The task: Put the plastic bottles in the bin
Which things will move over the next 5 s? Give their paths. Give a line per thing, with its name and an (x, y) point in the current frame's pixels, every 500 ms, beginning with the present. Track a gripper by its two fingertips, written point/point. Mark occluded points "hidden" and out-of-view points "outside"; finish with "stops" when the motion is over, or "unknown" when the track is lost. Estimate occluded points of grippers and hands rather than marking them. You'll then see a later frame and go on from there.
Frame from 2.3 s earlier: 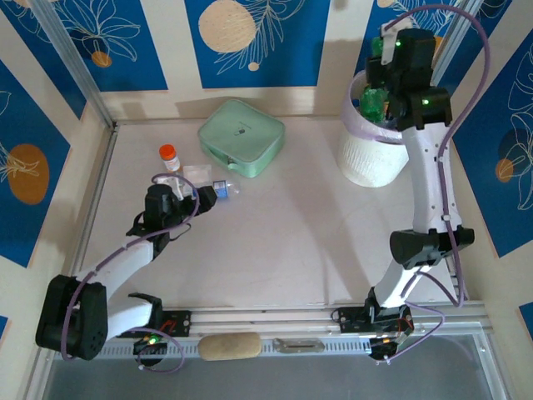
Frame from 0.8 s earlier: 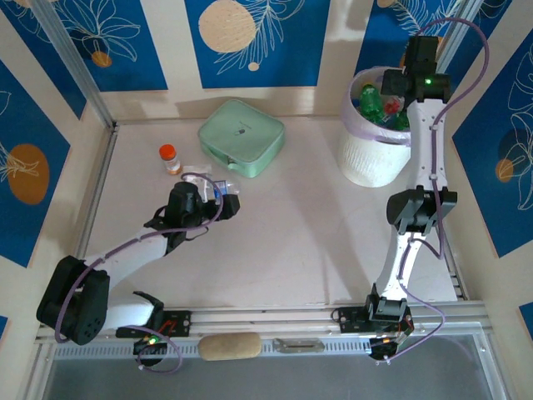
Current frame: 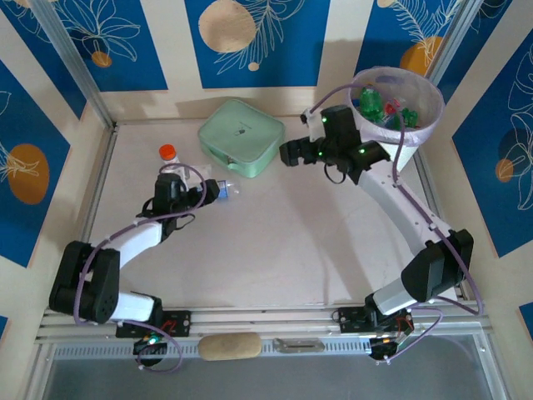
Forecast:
clear bottle with blue label: (217, 190) (217, 190) (217, 191) (220, 193) (229, 193) (232, 191) (236, 189) (250, 188) (261, 187) (262, 187) (305, 146)
robot's left gripper: (192, 187)/(215, 179) (193, 172)/(217, 168) (204, 167)/(227, 168) (209, 182)/(232, 183) (220, 194)/(242, 197) (223, 196)/(237, 199) (231, 196)/(242, 198) (249, 196)/(258, 196) (259, 195)/(267, 196) (257, 194)/(272, 197) (237, 188)/(259, 189)
robot's right gripper: (293, 144)/(323, 138) (265, 170)/(293, 166) (260, 170)/(288, 166) (259, 169)/(287, 166) (259, 171)/(287, 169) (261, 175)/(288, 173) (264, 168)/(290, 171) (259, 166)/(278, 175) (257, 169)/(273, 178) (259, 171)/(270, 177) (307, 124)/(319, 128)

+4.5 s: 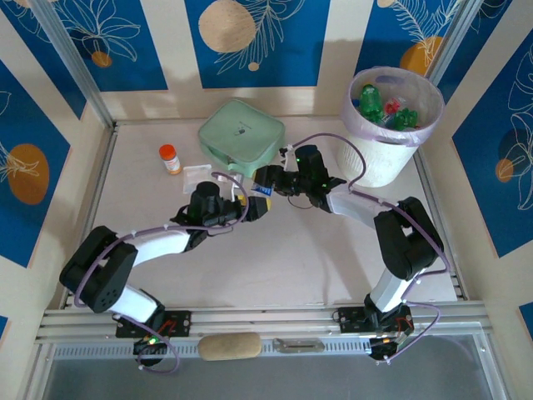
clear bottle with blue label: (262, 187) (305, 146) (363, 91) (389, 66) hidden hidden hidden hidden hidden (390, 89) (390, 89)
robot's left gripper: (257, 195)/(272, 197) (237, 188)/(259, 189) (231, 192)/(254, 193) (231, 194)/(254, 195) (229, 197)/(253, 199) (228, 196)/(252, 198) (226, 193)/(251, 195) (209, 184)/(236, 184) (169, 176)/(200, 173) (153, 181)/(184, 178) (154, 188)/(184, 187)
robot's right gripper: (259, 171)/(270, 176) (305, 125)/(318, 130) (374, 71)/(393, 75) (403, 51)/(424, 51) (401, 65)/(421, 59) (387, 76)/(415, 69) (383, 64)/(419, 62) (341, 127)/(373, 128) (326, 189)/(356, 189) (344, 185)/(373, 190) (347, 181)/(375, 184)

